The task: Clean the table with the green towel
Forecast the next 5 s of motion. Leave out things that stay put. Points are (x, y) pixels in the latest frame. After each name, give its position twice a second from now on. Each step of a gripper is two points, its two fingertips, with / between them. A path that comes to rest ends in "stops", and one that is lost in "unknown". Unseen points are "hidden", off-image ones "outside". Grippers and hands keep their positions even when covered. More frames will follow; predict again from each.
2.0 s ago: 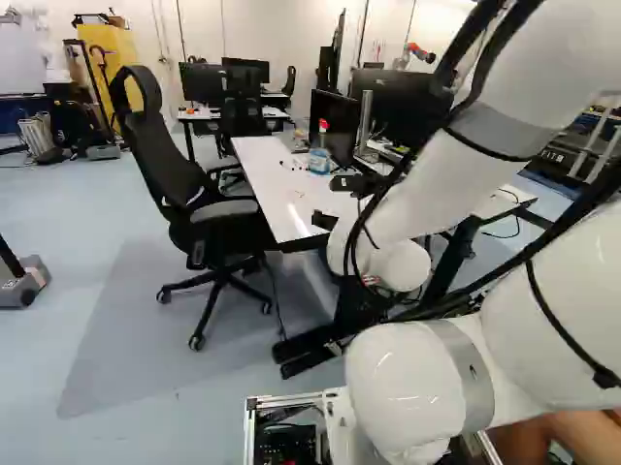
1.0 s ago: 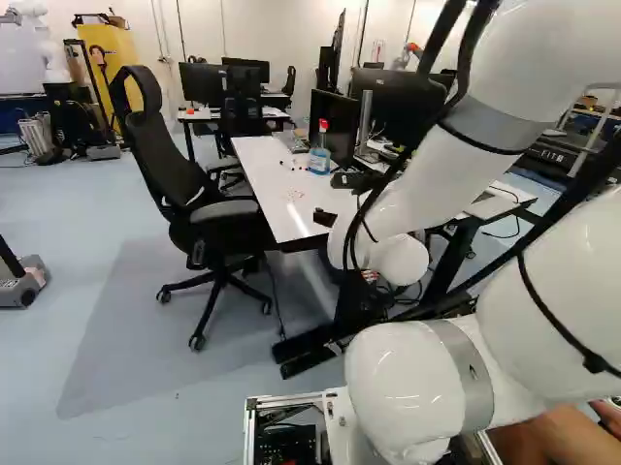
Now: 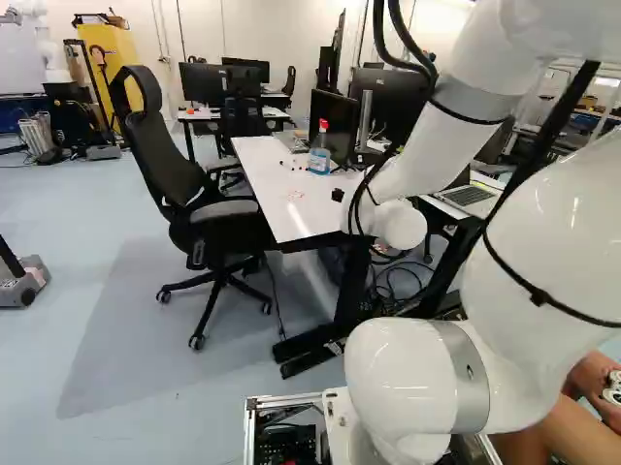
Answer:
robot's right gripper: (339, 192)/(379, 195) (350, 188)/(388, 192) (359, 185)/(396, 190) (368, 184)/(403, 189) (372, 185)/(407, 190) (375, 187)/(409, 193) (374, 191)/(408, 197) (374, 194)/(408, 200) (373, 197)/(407, 203) (373, 197)/(407, 203) (384, 200)/(394, 201)

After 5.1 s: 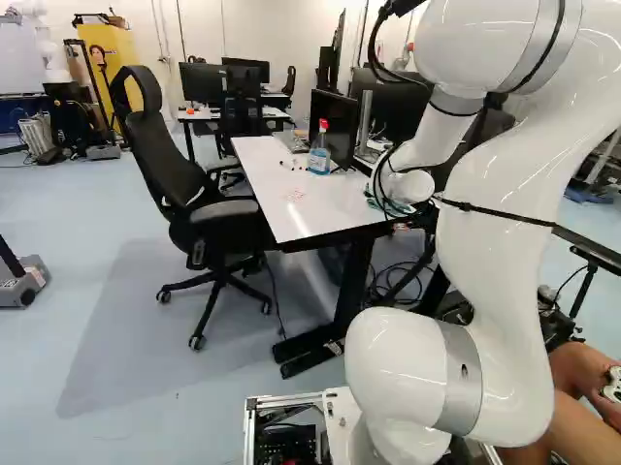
green towel: (390, 201) (387, 199) (380, 194) (367, 190) (354, 186) (342, 182) (330, 178) (322, 175) (316, 176) (316, 182) (315, 184)
robot's right gripper: (385, 200)/(392, 201) (386, 197)/(393, 198) (378, 186)/(385, 187) (367, 184)/(373, 184) (356, 181)/(362, 182) (346, 177)/(352, 177) (334, 174)/(340, 175) (323, 172)/(329, 172) (318, 172)/(324, 172) (317, 179)/(323, 179) (317, 180)/(323, 180)

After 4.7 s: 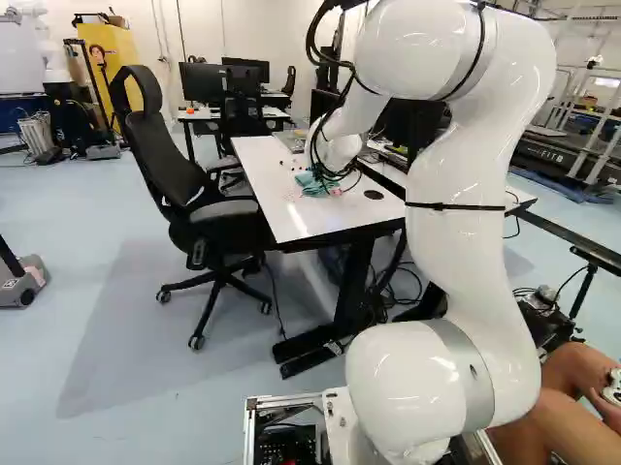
green towel: (315, 184) (315, 184) (315, 185) (315, 185) (315, 187) (315, 187) (315, 188) (312, 187) (303, 186) (291, 188) (288, 192)
robot's right gripper: (317, 180)/(323, 180) (317, 180)/(323, 180) (317, 182)/(323, 182) (317, 184)/(323, 184) (317, 186)/(323, 186) (317, 186)/(323, 187) (317, 188)/(323, 189) (316, 188)/(321, 188) (304, 186)/(310, 186) (292, 186)/(298, 186) (287, 191)/(293, 191)

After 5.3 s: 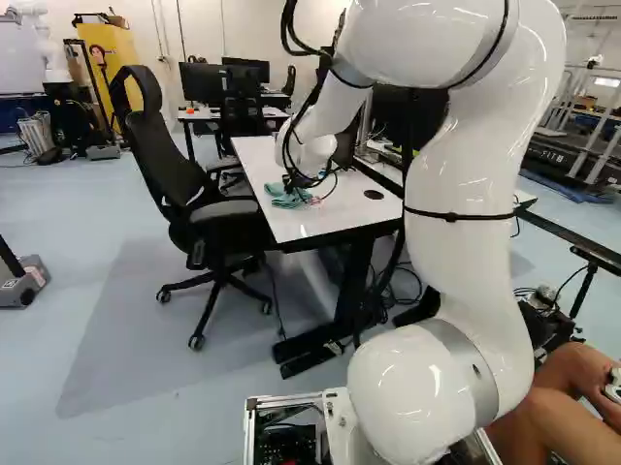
green towel: (287, 195) (298, 197) (308, 195) (304, 189) (294, 191) (284, 192) (286, 195) (295, 197) (304, 197) (305, 197) (300, 200)
robot's right gripper: (289, 195)/(295, 195) (300, 197)/(306, 197) (310, 194)/(316, 194) (305, 189)/(311, 189) (293, 189)/(299, 188) (282, 190)/(288, 190) (284, 196)/(291, 196) (297, 197)/(303, 197) (309, 197)/(315, 197) (308, 192)/(315, 192) (302, 197)/(309, 197)

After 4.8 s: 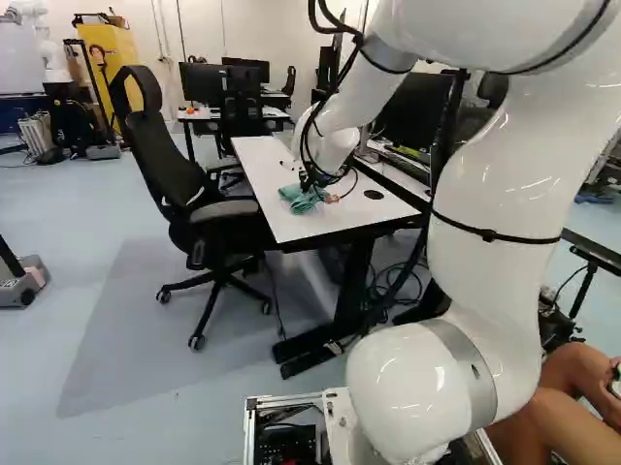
green towel: (302, 198) (296, 205) (294, 207) (297, 205) (307, 201) (320, 197) (334, 194) (348, 192) (361, 191) (374, 191) (386, 192)
robot's right gripper: (304, 193)/(311, 193) (299, 202)/(306, 202) (297, 203)/(304, 203) (298, 202)/(305, 202) (311, 196)/(318, 196) (325, 192)/(331, 193) (338, 190)/(344, 191) (350, 188)/(356, 189) (363, 188)/(369, 189) (376, 188)/(382, 189) (389, 189)/(396, 191)

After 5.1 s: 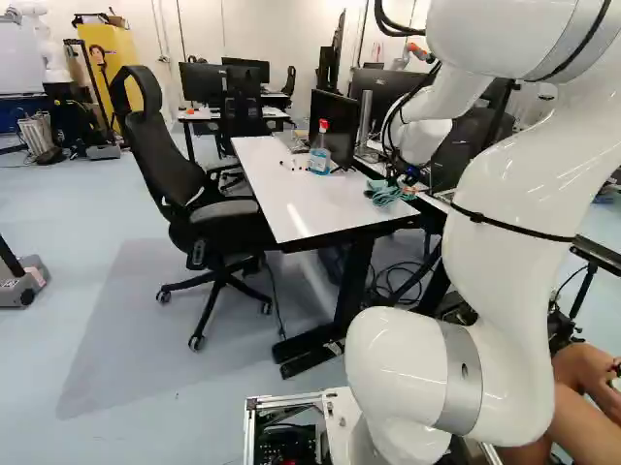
green towel: (388, 192) (393, 205) (392, 204) (392, 204) (392, 204) (392, 204) (392, 204) (392, 204) hidden hidden hidden
robot's right gripper: (390, 189)/(396, 191) (384, 187)/(403, 192) (377, 183)/(412, 192) (376, 183)/(412, 192) (371, 184)/(407, 193) (362, 186)/(398, 194) (348, 191)/(385, 197) (334, 199)/(373, 202) (325, 206)/(365, 207) (320, 211)/(361, 211) (319, 213)/(360, 212)

